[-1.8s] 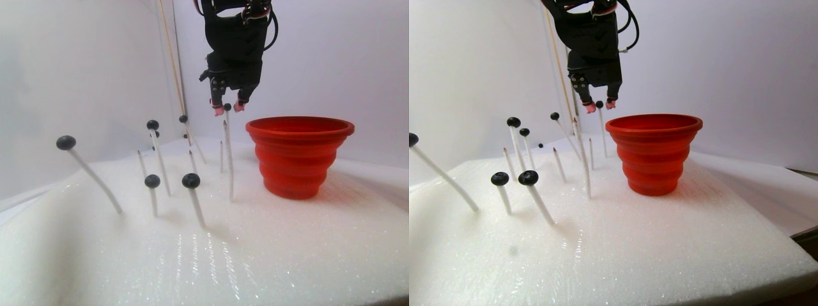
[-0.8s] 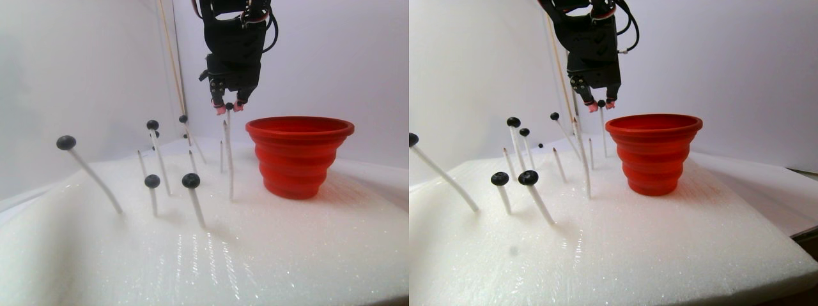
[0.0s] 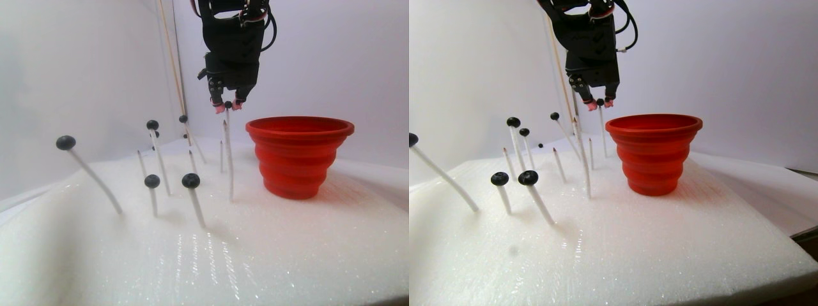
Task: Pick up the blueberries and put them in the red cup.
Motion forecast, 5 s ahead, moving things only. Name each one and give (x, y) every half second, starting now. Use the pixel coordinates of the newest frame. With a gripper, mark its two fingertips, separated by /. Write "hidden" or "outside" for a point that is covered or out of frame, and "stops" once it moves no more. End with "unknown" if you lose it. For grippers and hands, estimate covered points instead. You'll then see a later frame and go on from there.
blueberry: (227, 105) (226, 97) (234, 94) (243, 91) (255, 89) (266, 93) hidden hidden hidden hidden hidden
black gripper with pink tips: (219, 108)/(236, 106) (219, 102)/(236, 98) (225, 100)/(244, 96) (232, 97)/(252, 93) (244, 95)/(265, 91) (254, 99)/(276, 95) (253, 99)/(277, 94) (251, 98)/(278, 93) (243, 98)/(271, 92) (225, 96)/(252, 91) (211, 94)/(236, 89)

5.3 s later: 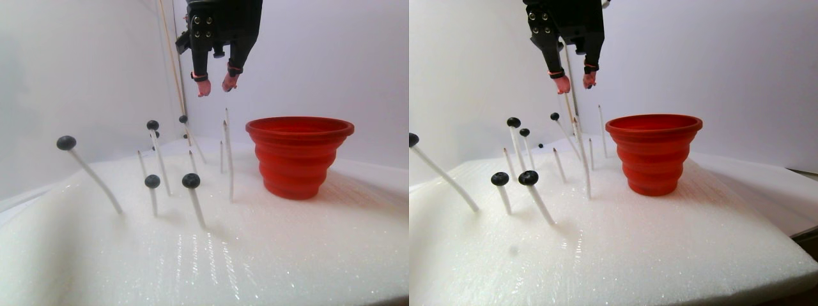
black gripper with pink tips: (204, 92)/(229, 87) (195, 97)/(219, 92) (191, 102)/(213, 97) (186, 108)/(207, 103) (183, 114)/(203, 108) (179, 119)/(198, 112) stops

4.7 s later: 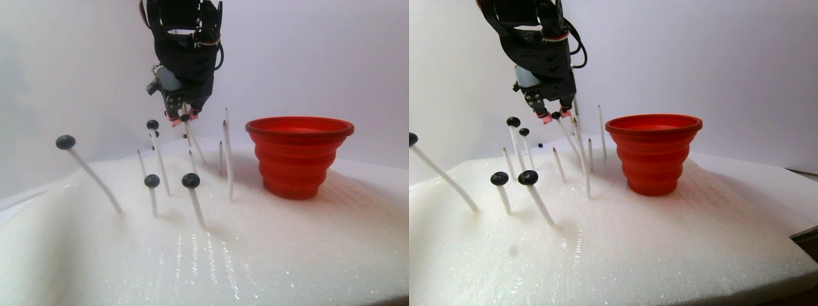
blueberry: (184, 119) (185, 116) (193, 109) (200, 102) (211, 98) (228, 95) (244, 91) hidden hidden hidden hidden
black gripper with pink tips: (175, 122)/(193, 116) (176, 120)/(193, 113) (184, 113)/(201, 107) (191, 107)/(209, 101) (201, 103)/(220, 96) (216, 100)/(237, 94) (233, 97)/(254, 91) (244, 98)/(267, 91) (254, 99)/(280, 92) (263, 101)/(293, 93) (242, 98)/(271, 92)

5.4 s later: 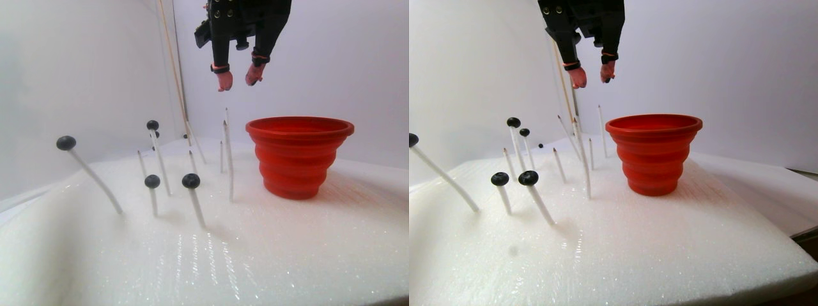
black gripper with pink tips: (225, 85)/(252, 80) (203, 76)/(231, 71) (184, 75)/(213, 72) (170, 80)/(199, 77) (156, 96)/(187, 94) (147, 103)/(179, 101) (144, 108)/(175, 107) (141, 114)/(171, 113) (138, 120)/(167, 119) stops

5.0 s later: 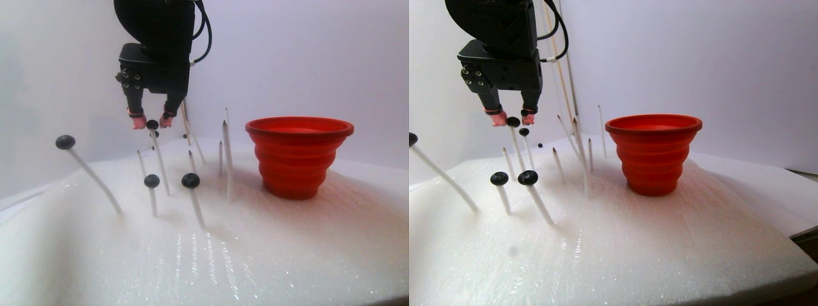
blueberry: (152, 125) (152, 125) (153, 125) (153, 125) (154, 116) (161, 109) (176, 101) (190, 93) (208, 90) (226, 91) (251, 85)
black gripper with pink tips: (139, 124)/(165, 124) (139, 126)/(165, 125) (141, 126)/(165, 126) (142, 126)/(165, 126) (142, 119)/(166, 118) (150, 111)/(174, 110) (164, 104)/(188, 102) (178, 97)/(202, 94) (196, 95)/(221, 91) (214, 95)/(239, 92) (238, 90)/(265, 85)

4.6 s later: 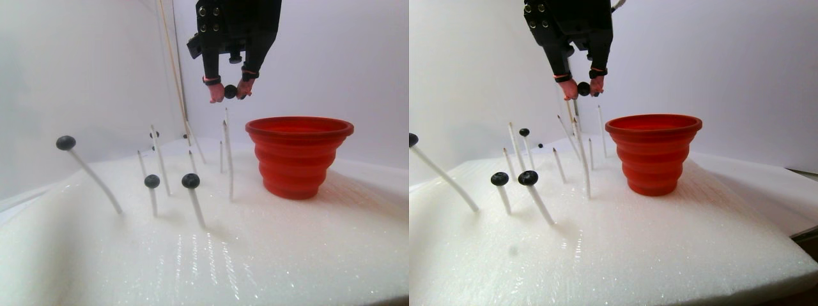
blueberry: (230, 92) (257, 83) (275, 78) hidden hidden hidden hidden hidden hidden hidden hidden
black gripper with pink tips: (217, 96)/(243, 92) (243, 88)/(270, 83) (261, 85)/(289, 78) (255, 86)/(283, 79) (237, 89)/(266, 82) (212, 82)/(242, 77) (189, 80)/(219, 77) (174, 83)/(205, 80) (169, 95)/(201, 92) (169, 109)/(204, 107) (173, 128)/(209, 125)

